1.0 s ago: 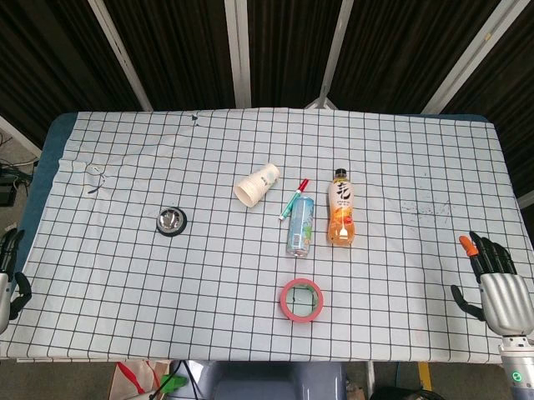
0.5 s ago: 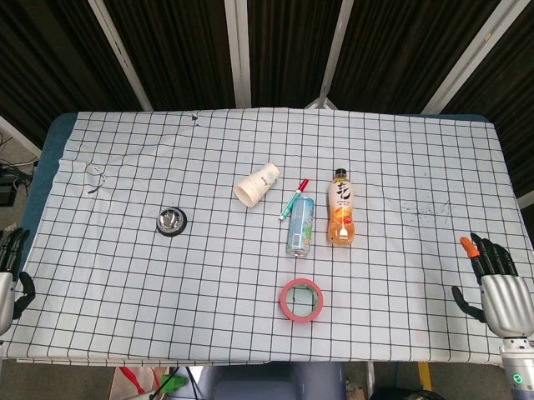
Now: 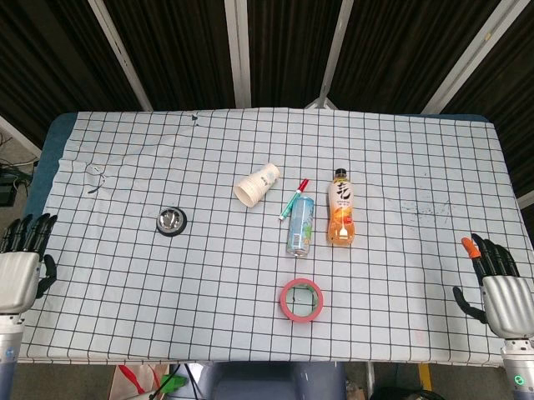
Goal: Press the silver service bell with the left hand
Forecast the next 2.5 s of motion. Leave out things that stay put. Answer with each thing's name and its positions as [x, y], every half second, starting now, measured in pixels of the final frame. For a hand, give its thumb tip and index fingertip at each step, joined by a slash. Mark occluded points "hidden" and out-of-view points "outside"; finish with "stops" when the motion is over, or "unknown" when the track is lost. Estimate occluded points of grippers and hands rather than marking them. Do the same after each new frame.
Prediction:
left robot hand: [48, 256]/[55, 217] [112, 217]/[124, 186] [149, 217]/[159, 189] [173, 223]/[185, 198] [177, 225]/[191, 200] [179, 221]/[194, 194]
right robot hand: [456, 288]/[465, 239] [462, 288]/[473, 238] [465, 288]/[476, 238] stops

